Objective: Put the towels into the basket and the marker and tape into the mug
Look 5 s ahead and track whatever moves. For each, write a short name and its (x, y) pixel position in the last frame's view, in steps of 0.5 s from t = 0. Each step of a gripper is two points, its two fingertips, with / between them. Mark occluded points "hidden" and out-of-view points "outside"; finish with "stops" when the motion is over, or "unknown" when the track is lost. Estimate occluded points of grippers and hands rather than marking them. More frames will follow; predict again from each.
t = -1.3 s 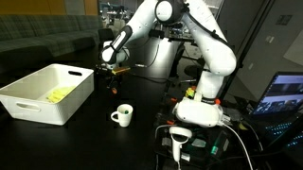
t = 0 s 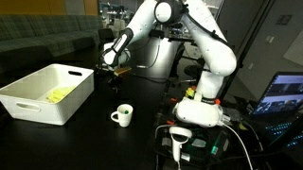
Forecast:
small roll of tape with orange core: (116, 90) (119, 89) (125, 89) (124, 94) (123, 99) (123, 102) (124, 103) (124, 104) (124, 107) (124, 110) hidden
gripper: (119, 89)/(116, 91) (122, 89)/(119, 90) (127, 89)/(124, 91) (125, 94)/(122, 97) (123, 99)/(120, 102) (125, 101)/(123, 105) (125, 101)/(124, 105) (124, 102)/(123, 106) (125, 101)/(122, 108) (127, 97)/(122, 109) (128, 95)/(122, 107)

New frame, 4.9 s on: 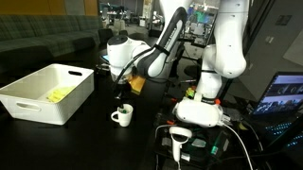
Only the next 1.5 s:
gripper: (128, 96)/(122, 108) (133, 92)/(127, 103) (142, 86)/(140, 96) (153, 67)/(154, 75)

